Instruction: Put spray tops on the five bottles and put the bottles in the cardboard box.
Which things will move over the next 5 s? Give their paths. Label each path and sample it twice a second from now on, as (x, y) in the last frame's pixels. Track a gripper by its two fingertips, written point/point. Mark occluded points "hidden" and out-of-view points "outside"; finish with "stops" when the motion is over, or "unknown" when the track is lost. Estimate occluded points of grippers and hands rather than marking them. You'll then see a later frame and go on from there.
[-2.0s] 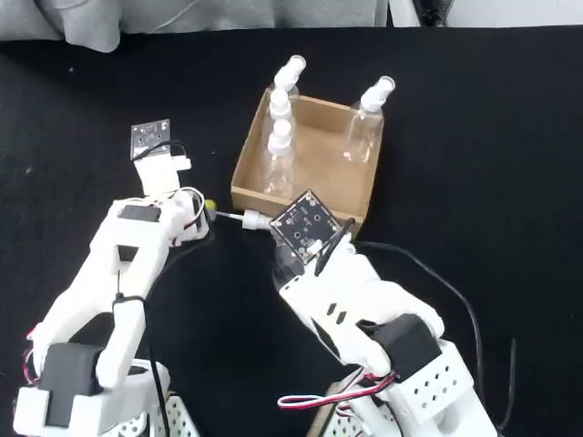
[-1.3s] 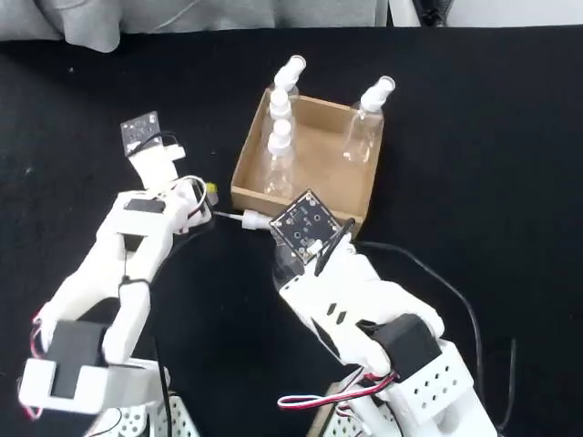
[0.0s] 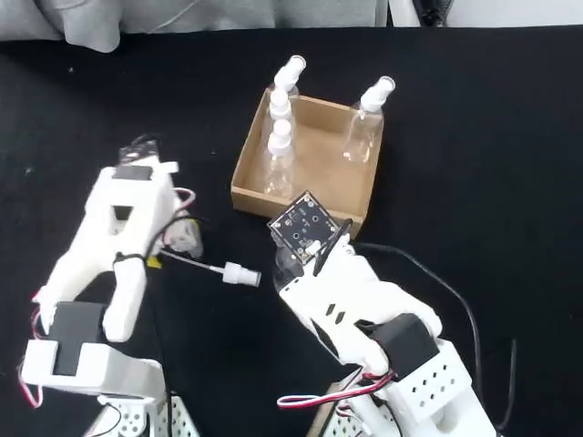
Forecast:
clear plastic bottle: (291, 257) (291, 257) (311, 246) (343, 227) (375, 209) (392, 200) stops
left gripper: (159, 267)/(168, 252) (156, 253)/(159, 260) (163, 245)/(160, 258) (176, 242)/(167, 250) (190, 238)/(174, 243) (208, 244)/(191, 243) (228, 272)/(217, 257) (238, 299)/(232, 269) (240, 303)/(235, 268) (240, 300)/(237, 267) (240, 292)/(237, 267)
right gripper: (274, 267)/(305, 240) (274, 267)/(305, 240) (292, 254)/(326, 232) (322, 234)/(361, 218) (352, 213)/(396, 203) (369, 204)/(414, 197) stops

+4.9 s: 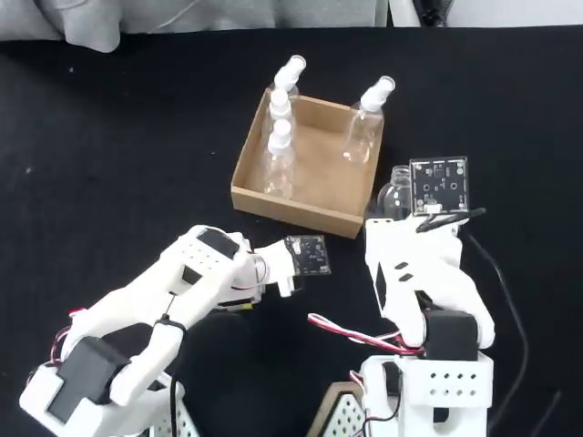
white spray top with tube: hidden hidden hidden hidden hidden (235, 229) (221, 216) (219, 207) (216, 197) (203, 193) (189, 188)
clear plastic bottle: (394, 198) (395, 196) (395, 195) (390, 196) (380, 199) (370, 202) (363, 206) (348, 217) stops
left gripper: (240, 293)/(238, 267) (239, 290)/(235, 268) (240, 284)/(233, 267) (250, 266)/(237, 255) (261, 241)/(243, 233) (261, 227)/(237, 217) (245, 207)/(217, 198) (242, 195)/(213, 188) (236, 182)/(207, 178) (218, 174)/(190, 175) (200, 166)/(173, 171)
right gripper: (371, 202)/(416, 196) (371, 199)/(417, 193) (370, 197)/(417, 192) (365, 198)/(412, 192) (355, 200)/(401, 192) (344, 203)/(390, 193) (336, 207)/(383, 194) (322, 218)/(367, 197) stops

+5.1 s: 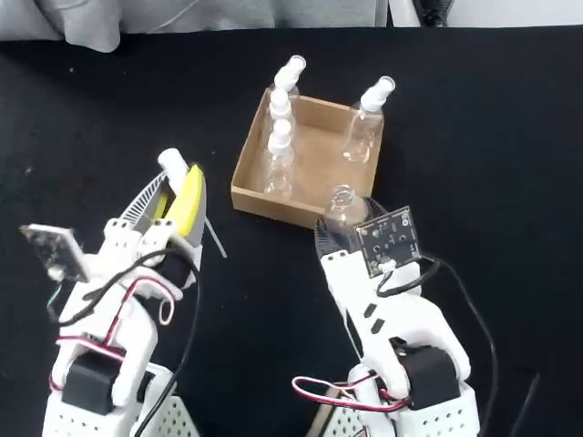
white spray top with tube: (187, 188) (185, 189) (185, 189) (181, 189) (161, 185) (147, 183) (138, 178) (161, 181) (173, 183) (191, 191) (214, 203)
clear plastic bottle: (345, 218) (331, 223) (325, 226) (320, 228) (299, 237) (284, 246) (274, 249) stops
left gripper: (197, 164)/(169, 170) (194, 165)/(167, 172) (192, 165)/(165, 173) (185, 163)/(159, 174) (155, 157)/(135, 173) (135, 155)/(119, 171) (123, 149)/(109, 167) (152, 152)/(134, 169) (167, 154)/(147, 171) (187, 163)/(165, 178) (216, 175)/(190, 186)
right gripper: (318, 218)/(363, 197) (304, 225)/(348, 203) (299, 228)/(341, 206) (293, 231)/(336, 208) (272, 242)/(312, 215) (258, 253)/(293, 222) (250, 257)/(282, 224) stops

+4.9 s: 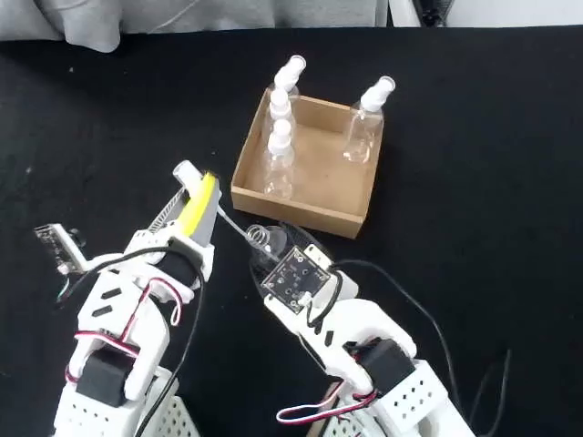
white spray top with tube: (211, 201) (227, 210) (235, 215) (238, 217) (247, 225) (260, 239) (260, 239) (260, 236) (259, 227) stops
left gripper: (212, 173)/(187, 185) (231, 185)/(204, 193) (241, 190)/(213, 197) (245, 190)/(216, 199) (251, 193)/(219, 202) (260, 197)/(221, 206) (251, 191)/(213, 201) (229, 179)/(191, 192) (206, 171)/(170, 187) (204, 171)/(168, 185) (235, 184)/(195, 189)
right gripper: (251, 259)/(280, 222) (251, 259)/(280, 222) (251, 259)/(280, 222) (251, 259)/(280, 222) (251, 259)/(280, 222) (251, 259)/(280, 222) (251, 259)/(280, 222) (249, 255)/(279, 220) (245, 247)/(278, 214) stops

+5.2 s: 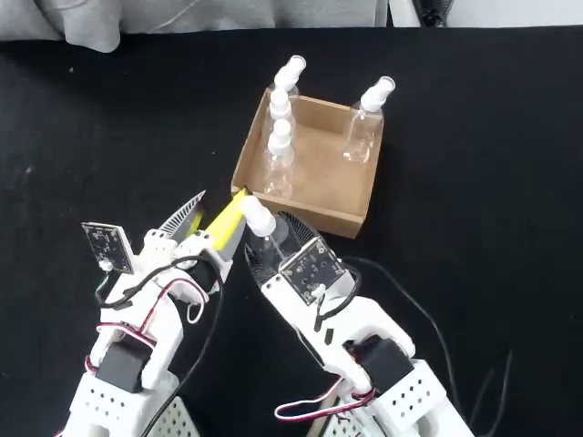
white spray top with tube: (264, 227) (267, 232) (270, 238) (271, 240) stops
left gripper: (247, 188)/(206, 190) (243, 194)/(202, 197) (240, 200)/(198, 203) (225, 197)/(184, 202) (177, 185)/(138, 200) (165, 199)/(128, 218) (156, 205)/(117, 225) (147, 210)/(109, 230) (147, 217)/(110, 236) (151, 225)/(112, 242) (152, 228)/(114, 244)

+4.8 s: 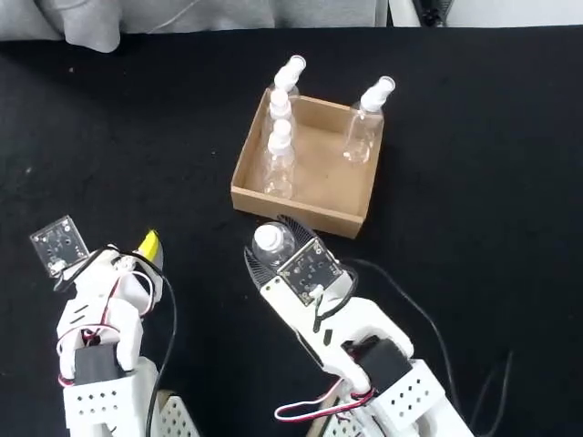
white spray top with tube: (271, 241) (279, 237) (288, 232) (310, 221) (332, 210) (332, 194) (341, 173) (353, 151) (360, 137) stops
clear plastic bottle: (274, 248) (283, 244) (292, 240) (312, 231) (330, 221) (330, 210) (339, 191) (350, 171) (356, 159) stops
left gripper: (153, 230)/(114, 246) (151, 224)/(114, 240) (150, 217)/(115, 235) stops
right gripper: (245, 247)/(278, 215) (254, 243)/(288, 212) (262, 238)/(299, 209) (280, 228)/(322, 201) (297, 210)/(342, 185) (298, 198)/(345, 174) (309, 180)/(356, 161) (322, 158)/(370, 147) (331, 145)/(377, 138) (330, 142)/(376, 137) (330, 139)/(374, 136)

